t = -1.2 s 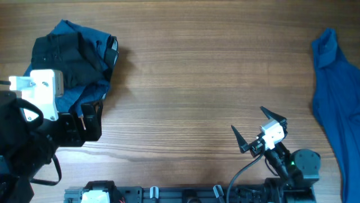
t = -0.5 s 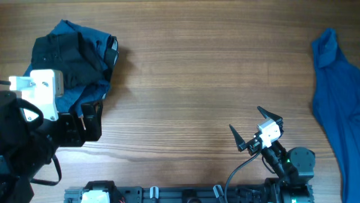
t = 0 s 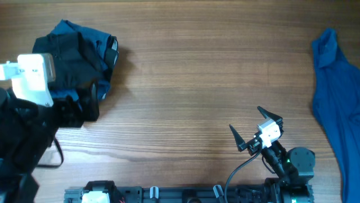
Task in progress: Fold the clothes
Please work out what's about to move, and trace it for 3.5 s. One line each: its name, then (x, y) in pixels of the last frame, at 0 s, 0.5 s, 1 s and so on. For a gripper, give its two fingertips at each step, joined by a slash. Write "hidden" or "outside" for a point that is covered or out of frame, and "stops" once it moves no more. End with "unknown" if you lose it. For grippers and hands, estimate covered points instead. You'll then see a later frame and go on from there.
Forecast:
robot's left gripper: (51, 79)/(96, 79) (79, 91)/(115, 93) (94, 104)/(124, 107) (99, 107)/(128, 109) stops

